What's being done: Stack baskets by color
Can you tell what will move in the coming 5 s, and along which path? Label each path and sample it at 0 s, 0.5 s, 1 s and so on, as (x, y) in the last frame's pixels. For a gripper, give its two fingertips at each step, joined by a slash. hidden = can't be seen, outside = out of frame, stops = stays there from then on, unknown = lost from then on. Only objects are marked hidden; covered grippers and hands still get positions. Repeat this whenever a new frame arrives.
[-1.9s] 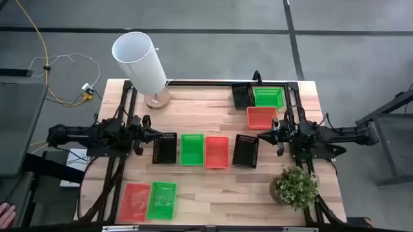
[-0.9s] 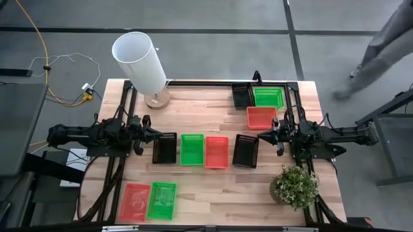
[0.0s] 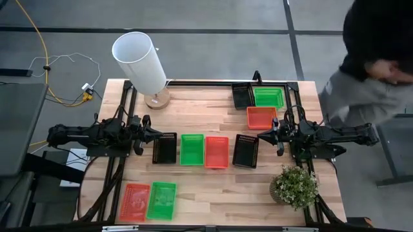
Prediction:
robot's left gripper: (163, 135)/(163, 135) (163, 135)/(163, 135) (163, 135)/(163, 135) (163, 135)/(163, 135) (163, 135)/(163, 135) (162, 128)/(162, 128) (158, 116)/(158, 116) (162, 115)/(162, 115) (164, 120)/(164, 120) stops
robot's right gripper: (257, 136)/(257, 136) (257, 136)/(257, 136) (257, 136)/(257, 136) (257, 136)/(257, 136) (257, 133)/(257, 133) (259, 126)/(259, 126) (264, 117)/(264, 117) (249, 118)/(249, 118) (250, 114)/(250, 114) (270, 108)/(280, 104) (271, 113)/(282, 112)

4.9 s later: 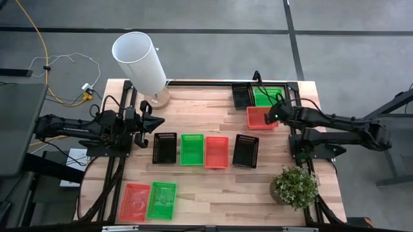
red plastic basket: (262, 118) (262, 118) (262, 118) (262, 118) (261, 116) (251, 121) (241, 127) (235, 132) (225, 142) (219, 148) (218, 151)
robot's right gripper: (272, 113)/(282, 111) (271, 115)/(281, 114) (273, 114)/(279, 114) (270, 115)/(276, 115) (273, 112)/(273, 112) (260, 108)/(260, 108) (246, 113)/(246, 113) (242, 117)/(242, 117) (221, 130)/(221, 130) (211, 135)/(211, 135) (212, 137)/(212, 137)

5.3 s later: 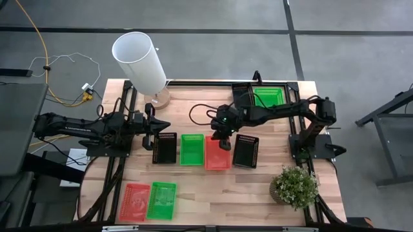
robot's right gripper: (212, 139)/(212, 139) (212, 140)/(212, 140) (212, 145)/(212, 138) (214, 143)/(213, 138) (213, 139)/(213, 139) (215, 138)/(215, 138) (229, 132)/(229, 132) (235, 125)/(235, 125) stops

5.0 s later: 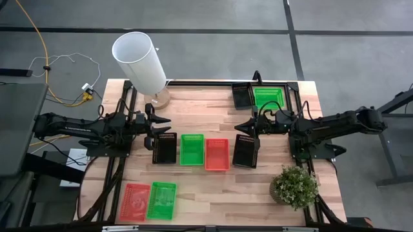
red plastic basket: (135, 202) (135, 202) (135, 202) (135, 202) (135, 202) (133, 201) (137, 189) (156, 170) (180, 157) (190, 150) (192, 149)
robot's left gripper: (171, 121)/(171, 127) (171, 118)/(171, 130) (160, 144)/(158, 155) (142, 172)/(141, 183) (139, 182)/(137, 192) (139, 184)/(139, 186) (131, 177)/(131, 177) (155, 146)/(155, 146) (180, 140)/(180, 140) (187, 133)/(187, 133) (188, 133)/(188, 133)

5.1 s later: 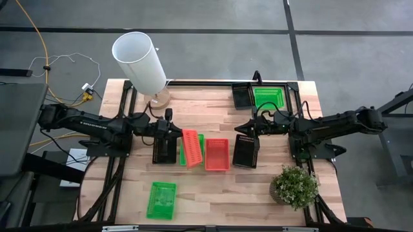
red plastic basket: (192, 149) (204, 150) (213, 151) (210, 151) stops
robot's left gripper: (188, 133)/(188, 133) (200, 134)/(200, 134) (210, 136)/(210, 136) (207, 137)/(207, 137) (207, 136)/(207, 138) (206, 131)/(206, 140) (205, 127)/(205, 136) (189, 121)/(188, 131) (188, 120)/(187, 130) (178, 127)/(178, 128) (170, 131)/(170, 131)
robot's right gripper: (234, 129)/(234, 129) (236, 121)/(236, 121) (237, 118)/(237, 118) (236, 118)/(236, 118) (236, 118)/(236, 118) (236, 119)/(236, 119) (236, 119)/(236, 119) (236, 119)/(236, 119) (236, 119)/(236, 119) (235, 125)/(235, 125) (223, 141)/(223, 141)

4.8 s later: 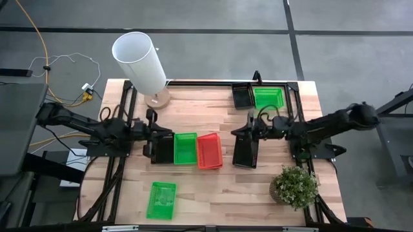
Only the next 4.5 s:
black plastic basket: (246, 151) (246, 151) (246, 151) (246, 151) (246, 151) (246, 151) (246, 151) (247, 152) (251, 154) (256, 156)
robot's right gripper: (231, 133)/(231, 133) (214, 146)/(214, 146) (216, 146)/(216, 146) (220, 141)/(220, 141) (238, 131)/(238, 131) (238, 131)/(238, 131) (244, 139)/(246, 135) (257, 146)/(264, 143) (255, 148)/(261, 145) (256, 146)/(256, 146)

